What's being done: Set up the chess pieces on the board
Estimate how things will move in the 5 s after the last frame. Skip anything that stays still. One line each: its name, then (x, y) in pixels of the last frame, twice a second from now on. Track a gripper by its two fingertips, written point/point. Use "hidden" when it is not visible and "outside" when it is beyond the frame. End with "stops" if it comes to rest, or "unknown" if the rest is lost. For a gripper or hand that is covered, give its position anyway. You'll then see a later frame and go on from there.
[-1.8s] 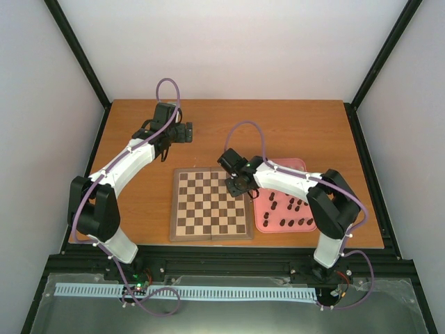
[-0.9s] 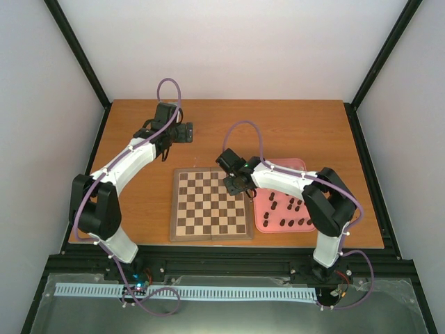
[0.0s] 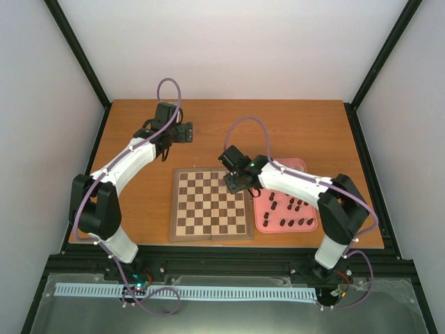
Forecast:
white chess queen: hidden hidden (289, 170) (289, 170) (289, 170) (289, 170) (289, 170) (289, 170) (289, 169) (290, 157) (286, 144)
white chess queen's crown: hidden hidden (285, 172) (285, 172) (285, 172) (285, 172) (285, 172) (285, 172) (285, 172) (288, 161) (281, 146)
robot's left gripper: (164, 128)/(189, 129) (164, 128)/(190, 129) (164, 128)/(190, 129) (165, 128)/(190, 129) (165, 128)/(190, 129) (165, 128)/(190, 129) (165, 128)/(190, 130) (165, 128)/(190, 130) (165, 128)/(190, 130) (165, 128)/(190, 130) (179, 128)/(203, 130)
robot's right gripper: (230, 184)/(243, 178) (266, 160)/(280, 157) (286, 162)/(298, 163) (286, 165)/(295, 165) (286, 165)/(294, 165) (287, 165)/(294, 165) (290, 165)/(297, 166) (290, 166)/(296, 166) (292, 165)/(294, 165) (295, 151)/(298, 151) (292, 138)/(295, 138)

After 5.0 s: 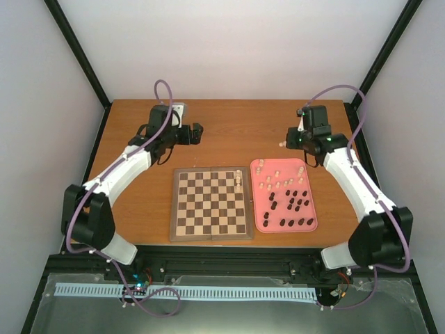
white chess queen: (286, 143) (268, 136) (252, 133) (239, 130) (230, 127) (228, 128) (226, 129) (226, 129) (226, 129) (226, 128) (234, 133)
white chess queen's crown: (281, 145) (260, 137) (244, 134) (230, 131) (222, 129) stops
robot's left gripper: (180, 128)/(203, 129) (204, 125)/(209, 123) (214, 127)/(211, 118) (221, 131)/(218, 123) (221, 131)/(219, 124) (222, 132)/(220, 125) stops
robot's right gripper: (292, 136)/(294, 137) (276, 129)/(278, 129) (260, 126)/(262, 126) (247, 121)/(249, 121) (237, 120)/(239, 120) (233, 119)/(235, 119) (232, 120)/(234, 120) (232, 121)/(234, 121) (232, 121)/(234, 121) (232, 121)/(234, 120) (236, 120)/(238, 120)

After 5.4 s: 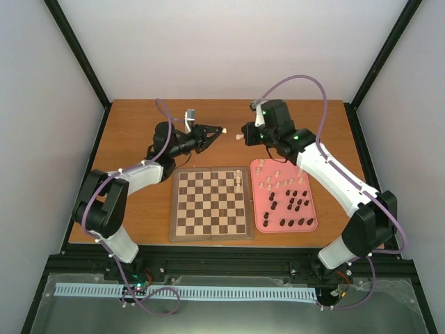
white chess queen's crown: (223, 131) (203, 127) (200, 131) (201, 132) stops
robot's left gripper: (221, 130)/(221, 129) (199, 127)/(201, 126) (196, 130)/(199, 129) (196, 131)/(199, 130) (197, 132)/(199, 131) stops
robot's right gripper: (243, 129)/(245, 129) (241, 169)/(244, 168) (244, 191)/(247, 189) (243, 190)/(246, 189) (239, 188)/(242, 187) (237, 188)/(240, 187) stops

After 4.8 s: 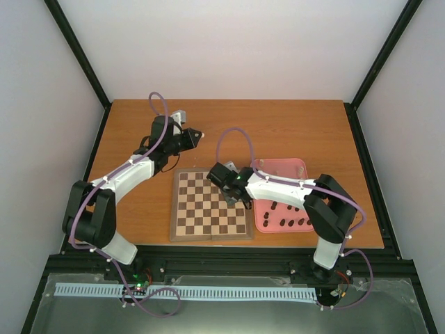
white chess queen's crown: (202, 135) (202, 135) (202, 135) (202, 135) (203, 135) (211, 136) stops
robot's left gripper: (198, 134)/(200, 133) (198, 134)/(200, 133) (198, 134)/(200, 133) (198, 134)/(201, 134) (199, 134)/(201, 134) (206, 134)/(208, 134) (210, 137)/(212, 137) stops
robot's right gripper: (236, 191)/(239, 189) (235, 191)/(239, 189) (235, 191)/(239, 189) (234, 193)/(242, 189) (233, 191)/(247, 185) (269, 162)/(284, 161) (293, 160)/(308, 162) (297, 167)/(310, 169) (298, 169)/(307, 171) (299, 169)/(304, 169) (299, 165)/(302, 166)

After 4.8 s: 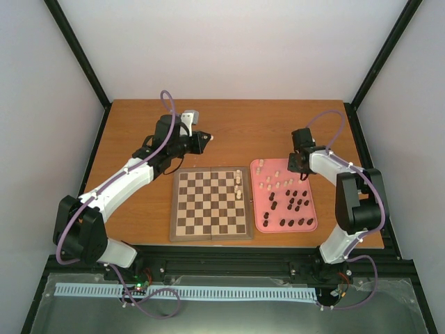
robot's right gripper: (299, 167)/(302, 167) (287, 153)/(290, 153) (256, 178)/(259, 177) (246, 196)/(249, 195) (241, 197)/(244, 195) (239, 200)/(242, 198) (237, 199)/(240, 198) (237, 199)/(240, 198) (236, 200)/(241, 198) (234, 206)/(245, 200) (238, 192)/(254, 186)

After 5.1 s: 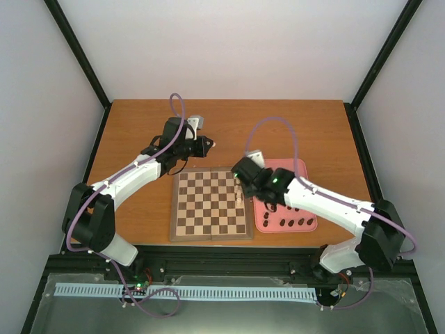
robot's right gripper: (247, 180)/(263, 176) (262, 154)/(273, 153) (255, 160)/(263, 159) (255, 166)/(262, 165) (257, 169)/(260, 169) (253, 163)/(255, 162) (244, 190)/(246, 189) (245, 209)/(248, 208) (240, 209)/(243, 208) stops

